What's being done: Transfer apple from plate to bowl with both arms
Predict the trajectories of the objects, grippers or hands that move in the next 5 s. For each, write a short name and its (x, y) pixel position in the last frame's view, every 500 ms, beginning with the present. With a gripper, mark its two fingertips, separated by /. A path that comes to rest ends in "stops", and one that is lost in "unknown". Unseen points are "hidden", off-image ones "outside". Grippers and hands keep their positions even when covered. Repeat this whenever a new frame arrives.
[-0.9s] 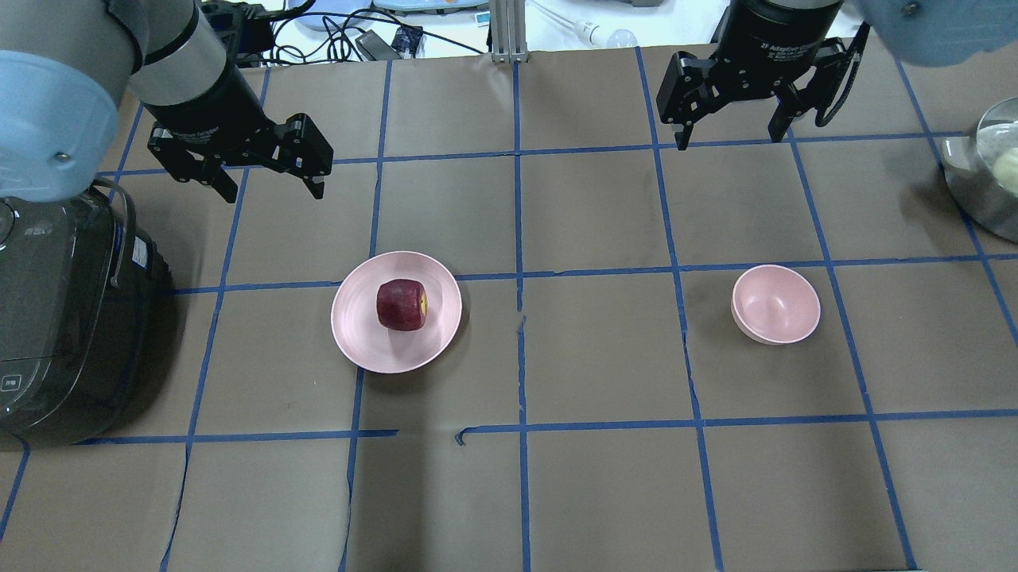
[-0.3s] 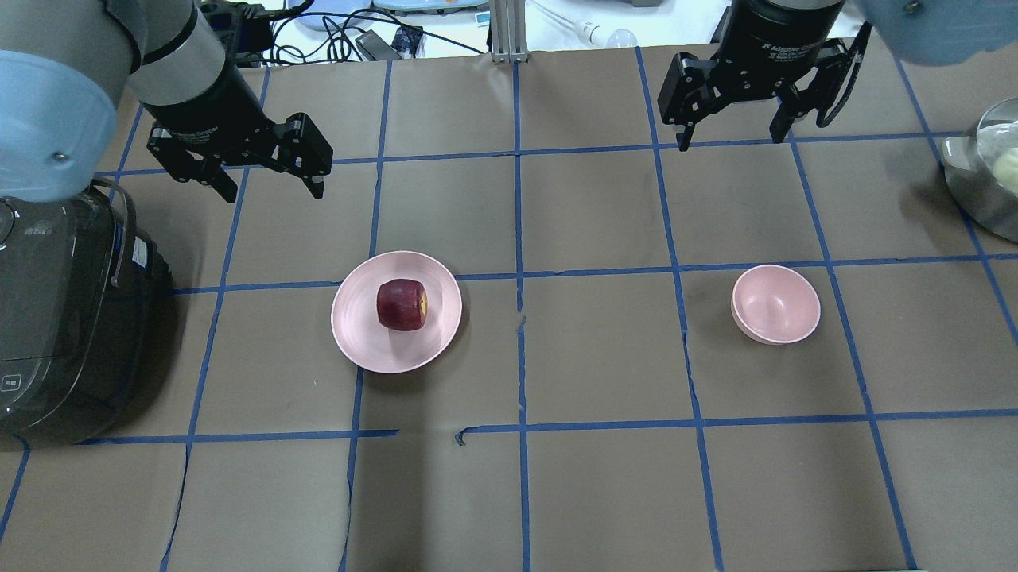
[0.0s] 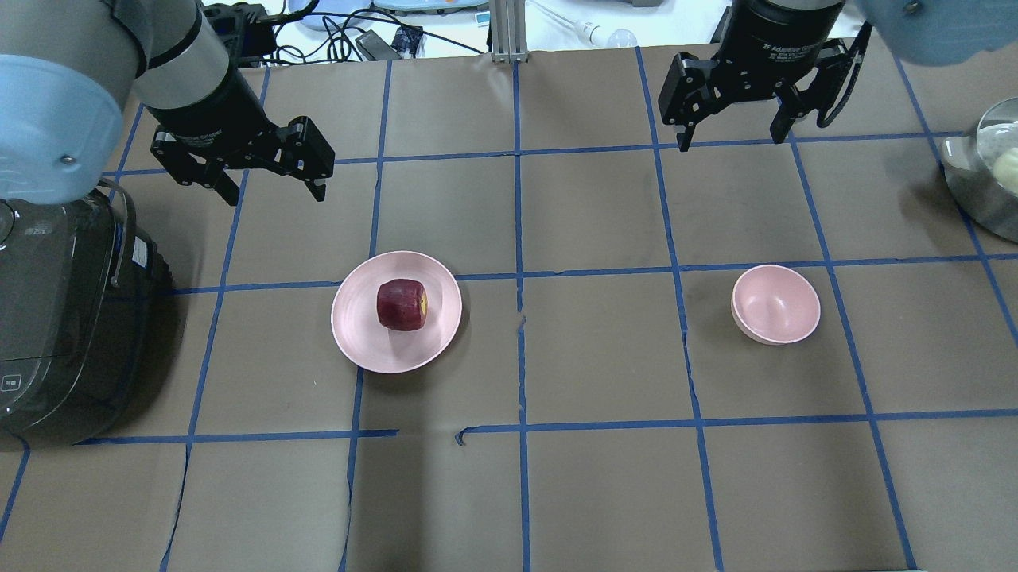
red apple: (402, 305) (402, 305) (402, 305) (402, 305) (402, 305) (402, 305) (402, 305) (402, 305) (399, 294) (408, 281) (456, 275)
small pink bowl: (775, 305) (775, 305) (775, 305) (775, 305) (775, 305) (775, 305) (771, 298) (700, 286) (609, 300) (606, 309) (606, 310)
robot's left gripper: (240, 199)/(319, 194) (237, 196)/(317, 191) (233, 197)/(314, 193) (238, 202)/(318, 197) (274, 227)/(347, 222) (338, 269)/(401, 263) (367, 287)/(427, 283) (372, 305)/(427, 303) (380, 295)/(421, 292) (387, 282)/(429, 277) (438, 278)/(480, 268)
robot's right gripper: (684, 144)/(771, 137) (697, 142)/(783, 136) (763, 140)/(849, 134) (809, 172)/(889, 166) (807, 248)/(873, 248) (783, 299)/(832, 299) (803, 299)/(809, 298) (739, 285)/(742, 285) (648, 301)/(651, 301) (631, 299)/(651, 300) (631, 218)/(698, 218)

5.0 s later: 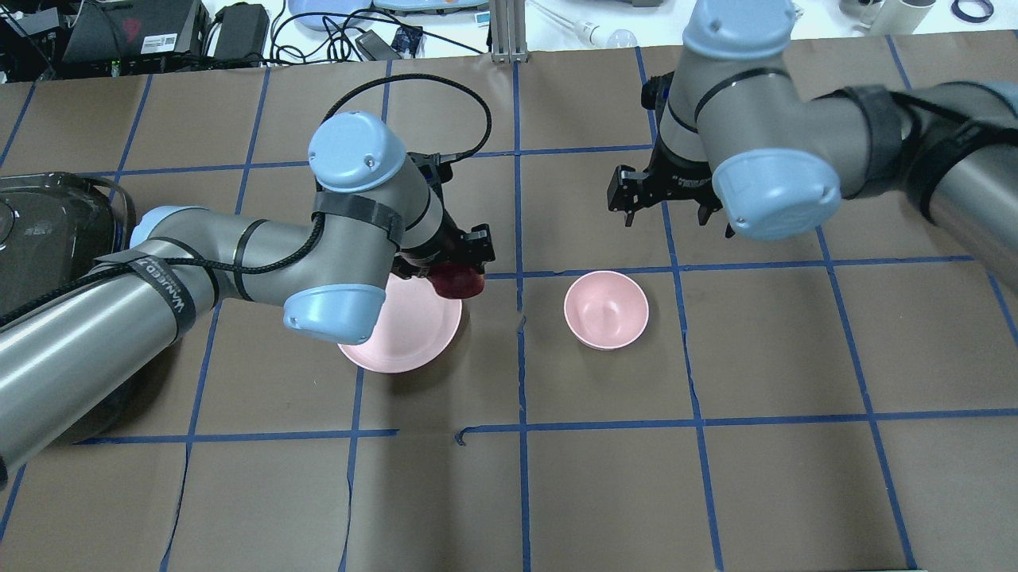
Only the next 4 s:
red apple: (456, 275) (548, 274) (596, 291) (601, 306) stops
robot's left gripper: (438, 278)/(480, 268) (530, 273)/(572, 258) (573, 293)/(614, 278) (576, 308)/(616, 295) (563, 287)/(621, 270) (487, 256)/(550, 244) (333, 224)/(402, 216) (225, 182)/(306, 175) (214, 174)/(295, 167)
robot's right gripper: (631, 218)/(698, 218) (657, 173)/(739, 171) (670, 173)/(755, 171) (673, 164)/(759, 162) stops

